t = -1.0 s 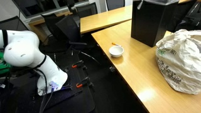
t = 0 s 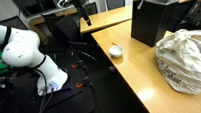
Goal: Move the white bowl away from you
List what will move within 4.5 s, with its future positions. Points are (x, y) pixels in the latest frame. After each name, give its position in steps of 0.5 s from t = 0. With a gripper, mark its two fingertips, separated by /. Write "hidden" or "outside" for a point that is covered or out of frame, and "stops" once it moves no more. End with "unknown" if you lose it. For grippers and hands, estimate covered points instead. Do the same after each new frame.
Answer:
white bowl: (117, 51) (117, 51) (117, 51) (117, 51) (115, 52) (118, 49) (122, 45) (124, 46) (125, 46) (126, 46)
gripper: (90, 25)/(89, 22) (103, 37)/(101, 34) (109, 45)/(107, 43) (112, 49)/(110, 47) (113, 51)/(112, 50) (115, 48)/(115, 48) (121, 42)/(120, 42) (123, 44)/(123, 44) (125, 42)/(123, 40) unknown

